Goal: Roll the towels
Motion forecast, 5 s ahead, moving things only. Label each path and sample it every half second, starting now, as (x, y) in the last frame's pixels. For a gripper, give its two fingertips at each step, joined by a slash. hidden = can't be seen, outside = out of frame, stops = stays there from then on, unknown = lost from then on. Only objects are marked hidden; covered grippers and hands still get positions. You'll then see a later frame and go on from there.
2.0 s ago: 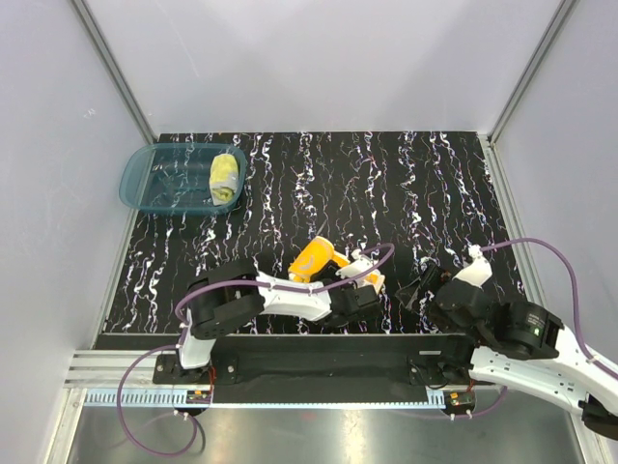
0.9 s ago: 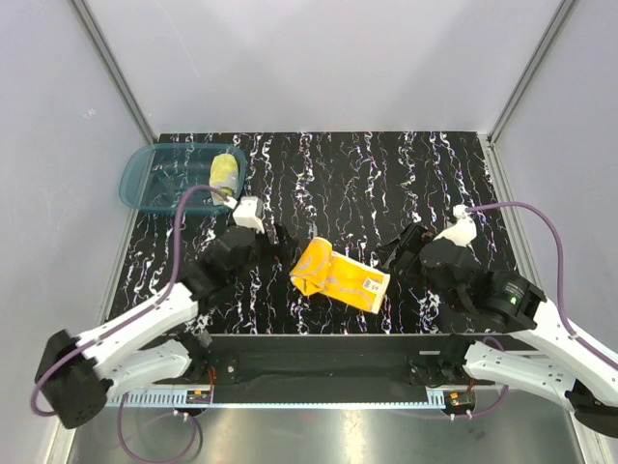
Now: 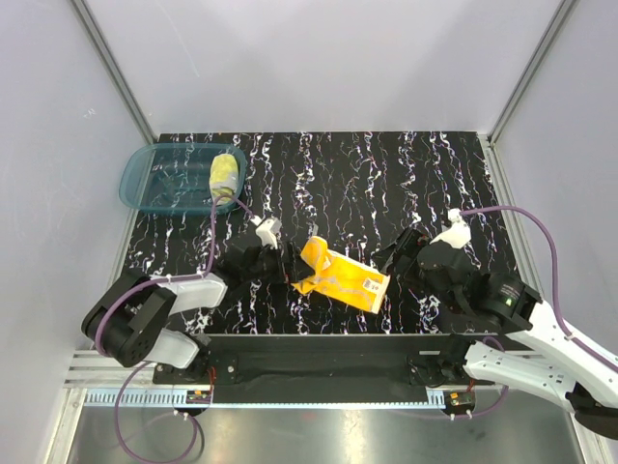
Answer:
orange towel: (339, 275) (339, 275) (339, 275) (338, 270) (328, 257) (326, 254) (334, 258) stops
robot's left gripper: (292, 269)/(314, 271) (283, 255)/(307, 257) (293, 265)/(313, 267) (311, 276)/(312, 277) (295, 251)/(296, 252) (301, 252)/(302, 253) (316, 261)/(319, 264) (315, 251)/(331, 268) (293, 239)/(323, 252) (280, 262)/(302, 259) (298, 257)/(314, 253)
robot's right gripper: (374, 255)/(402, 268) (368, 257)/(396, 270) (374, 258)/(401, 271) (377, 261)/(404, 275) (381, 266)/(407, 279) (386, 268)/(411, 281) (394, 272)/(418, 285) (413, 262)/(437, 276) (408, 252)/(434, 267) (389, 252)/(417, 265) (389, 255)/(417, 268)

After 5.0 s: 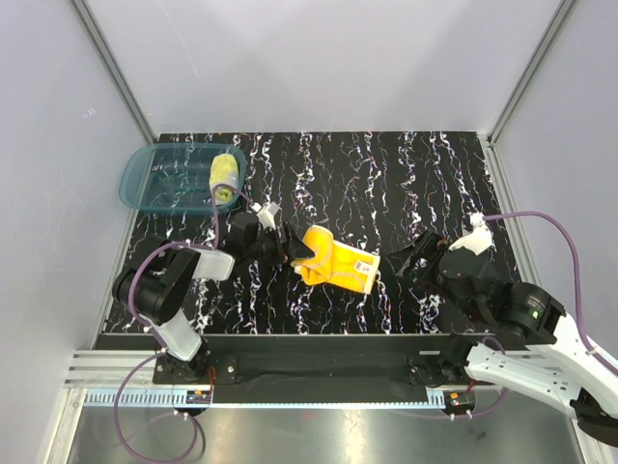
orange towel: (335, 260) (342, 260) (339, 256) (346, 258) (352, 260) (351, 260) (349, 258) (348, 258) (346, 258) (345, 258) (325, 231)
robot's left gripper: (298, 257)/(314, 253) (315, 256)/(316, 256) (323, 249)/(324, 250) (332, 250)/(333, 251) (354, 268)/(354, 269) (348, 259)/(359, 281) (312, 244)/(336, 267) (224, 250)/(260, 263) (212, 252)/(249, 263) (202, 249)/(239, 256) (204, 249)/(241, 256)
robot's right gripper: (389, 255)/(417, 268) (394, 258)/(421, 272) (409, 265)/(435, 279) (423, 271)/(447, 286) (437, 267)/(459, 283) (442, 268)/(464, 283) (407, 250)/(432, 268) (356, 246)/(382, 265) (365, 257)/(391, 275) (352, 266)/(377, 283) (352, 264)/(352, 264)

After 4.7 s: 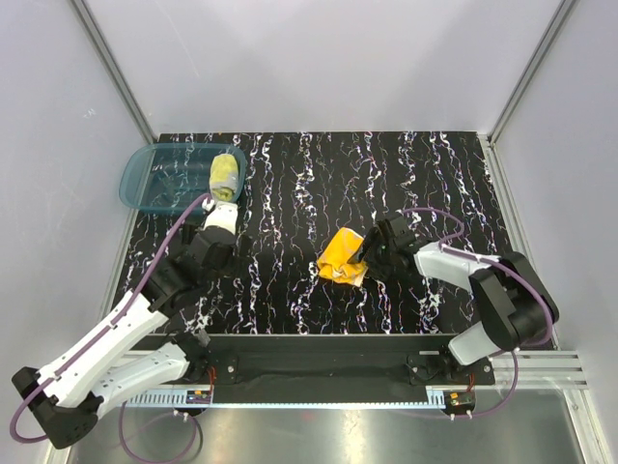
orange towel: (344, 257) (309, 208) (266, 157) (266, 157) (268, 157) (268, 156) (268, 156) (239, 137) (211, 153) (202, 168) (197, 178)
robot's left gripper: (203, 248)/(241, 255) (204, 249)/(241, 256) (173, 233)/(214, 234) (189, 188)/(229, 187) (233, 156)/(246, 151) (249, 154)/(260, 155) (273, 156)/(275, 156) (247, 135)/(249, 135) (214, 159)/(216, 158) (179, 167)/(181, 166) (202, 184)/(204, 183)
robot's right gripper: (350, 262)/(365, 273) (351, 261)/(351, 261) (281, 166)/(281, 166) (252, 190)/(252, 190) (279, 165)/(279, 165) (276, 161)/(276, 161) (275, 163)/(275, 163) (289, 168)/(294, 176) (327, 208)/(337, 218) (330, 222)/(339, 232) (328, 225)/(335, 235)

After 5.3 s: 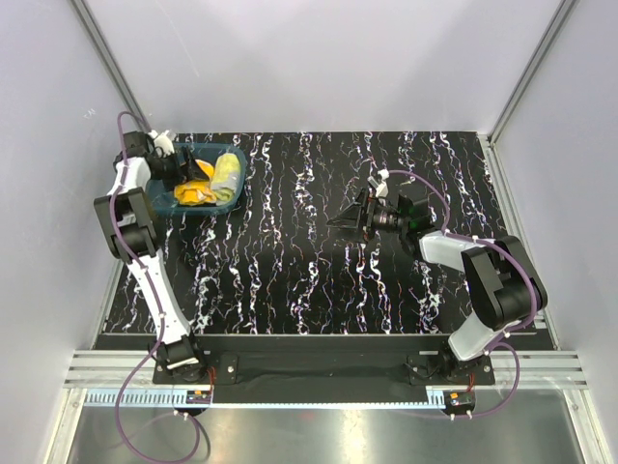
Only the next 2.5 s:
robot's left gripper: (190, 186)/(208, 179) (165, 181)/(187, 171) (139, 141)/(165, 129) (150, 165)/(182, 152) (146, 220)/(183, 208) (144, 230)/(181, 217)
robot's right gripper: (328, 223)/(334, 233) (329, 225)/(336, 235) (334, 226)/(342, 233) (309, 241)/(329, 241) (316, 235)/(341, 234) (311, 234)/(337, 234)

